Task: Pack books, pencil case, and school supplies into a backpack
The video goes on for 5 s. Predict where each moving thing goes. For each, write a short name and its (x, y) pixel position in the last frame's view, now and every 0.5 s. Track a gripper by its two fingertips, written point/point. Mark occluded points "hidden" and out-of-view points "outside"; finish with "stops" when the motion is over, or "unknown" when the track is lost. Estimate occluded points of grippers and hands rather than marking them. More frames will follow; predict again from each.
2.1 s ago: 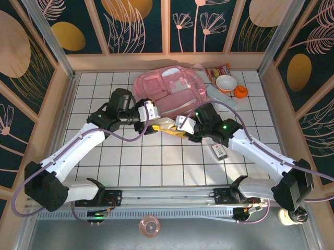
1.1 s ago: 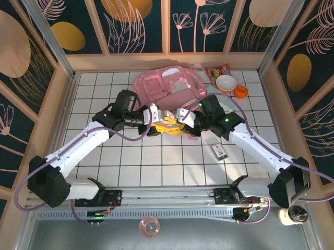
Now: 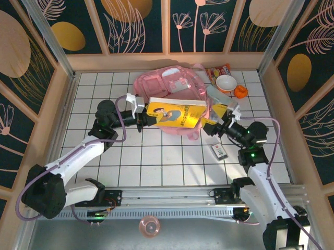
yellow book: (176, 113) (180, 114) (192, 109) (224, 94) (225, 101) (223, 102) (218, 105) (193, 116) (178, 114) hidden hidden
pink backpack: (172, 99) (172, 99) (172, 99) (172, 99) (171, 99) (164, 105) (162, 110) (162, 110) (162, 111) stops
robot's left gripper: (162, 110)/(162, 113) (165, 112)/(166, 115) (169, 99)/(171, 111) (174, 95)/(182, 109) (175, 101)/(182, 113) (171, 111)/(171, 111) (165, 97)/(165, 97) (165, 94)/(165, 94) (167, 95)/(168, 95) stops
robot's right gripper: (203, 118)/(213, 106) (199, 122)/(204, 109) (201, 114)/(202, 112) (231, 103)/(232, 103) (230, 108)/(232, 109) (229, 109)/(230, 110) (224, 109)/(226, 110) (198, 121)/(199, 122) (181, 115)/(182, 116) (174, 108)/(175, 109) (172, 108)/(174, 112)

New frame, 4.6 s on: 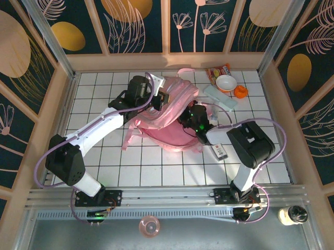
pink backpack: (163, 113) (163, 114) (161, 112) (158, 113) (157, 112) (157, 110) (157, 110) (157, 109) (156, 108) stops
robot's left gripper: (168, 95)/(168, 95) (167, 94)/(168, 94) (162, 93)/(162, 93) (160, 102)/(160, 102) (163, 115)/(163, 115) (170, 117)/(176, 125) (139, 100)/(153, 103) (123, 110)/(136, 108) (124, 114)/(136, 111) (121, 112)/(132, 107) (121, 113)/(132, 108)
robot's right gripper: (174, 108)/(175, 109) (173, 108)/(176, 113) (179, 107)/(188, 117) (197, 108)/(209, 115) (190, 116)/(200, 120) (190, 113)/(202, 114) (164, 127)/(175, 114) (160, 135)/(163, 129) (164, 113)/(164, 113) (160, 128)/(163, 115) (163, 139)/(164, 127)

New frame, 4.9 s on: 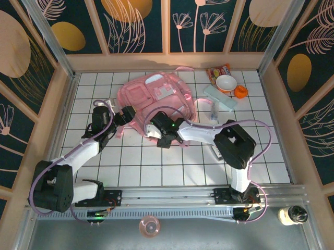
pink backpack: (156, 107) (160, 103) (163, 99) (165, 97) (165, 97) (165, 97) (165, 97) (164, 98) (164, 99) stops
robot's left gripper: (121, 113)/(132, 108) (122, 114)/(133, 109) (126, 116)/(136, 113) (134, 118)/(142, 119) (137, 115)/(143, 116) (143, 114)/(143, 114) (148, 116)/(148, 116) (133, 125)/(143, 127) (134, 121)/(143, 124) (135, 122)/(144, 125) (135, 115)/(143, 118)
robot's right gripper: (163, 141)/(164, 127) (165, 127)/(165, 127) (174, 116)/(174, 115) (175, 110)/(175, 109) (174, 110)/(174, 110) (174, 111)/(174, 110) (173, 109)/(173, 108) (172, 113)/(172, 112) (172, 114)/(172, 113) (171, 115)/(172, 115) (171, 118)/(172, 117)

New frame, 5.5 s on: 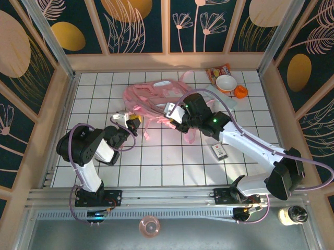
pink backpack: (163, 102) (162, 102) (151, 99) (154, 101) (158, 102) (156, 105) (157, 107) (155, 105) stops
robot's left gripper: (139, 115)/(139, 115) (140, 114)/(140, 114) (136, 118)/(136, 118) (138, 121)/(139, 121) (143, 123)/(143, 123) (139, 125)/(139, 125) (140, 127)/(140, 127) (142, 126)/(142, 126) (141, 123)/(150, 127) (132, 116)/(141, 130) (138, 117)/(143, 133)
robot's right gripper: (172, 118)/(172, 117) (171, 116)/(172, 115) (170, 109)/(171, 108) (168, 113)/(169, 112) (174, 111)/(175, 111) (170, 127)/(179, 119) (157, 134)/(163, 121) (160, 125)/(160, 125) (160, 119)/(160, 119) (166, 119)/(166, 119) (164, 117)/(164, 117)

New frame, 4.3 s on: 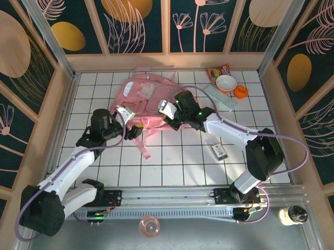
pink backpack: (152, 103) (152, 104) (153, 104) (153, 103) (152, 102) (149, 102) (146, 99) (143, 96) stops
robot's left gripper: (132, 114)/(142, 124) (136, 117)/(143, 134) (143, 123)/(143, 123) (145, 121)/(145, 121) (136, 120)/(136, 120) (130, 119)/(130, 119) (119, 114)/(130, 117) (120, 126)/(129, 128) (125, 123)/(134, 125) (127, 119)/(133, 121) (135, 120)/(135, 120)
robot's right gripper: (165, 117)/(165, 117) (164, 118)/(164, 118) (167, 112)/(167, 111) (170, 127)/(179, 119) (190, 122)/(196, 108) (186, 121)/(186, 117) (180, 106)/(180, 106) (179, 102)/(179, 102) stops

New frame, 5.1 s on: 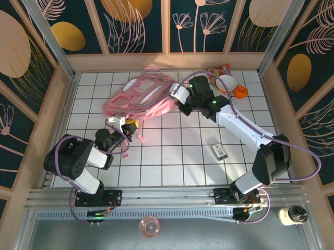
pink backpack: (142, 97) (139, 99) (136, 102) (141, 103) (143, 105) (144, 106) (155, 108) stops
robot's left gripper: (137, 120)/(137, 120) (147, 120)/(147, 120) (153, 121)/(154, 122) (141, 114)/(151, 129) (138, 113)/(147, 131) (141, 116)/(147, 125) (153, 120)/(153, 121) (157, 119)/(157, 119) stops
robot's right gripper: (177, 100)/(177, 100) (174, 101)/(174, 101) (170, 106)/(170, 106) (175, 111)/(175, 111) (177, 113)/(177, 113) (177, 113)/(177, 113) (186, 105)/(191, 98) (168, 118)/(175, 116) (164, 120)/(171, 118) (167, 117)/(170, 116) (168, 116)/(172, 115)

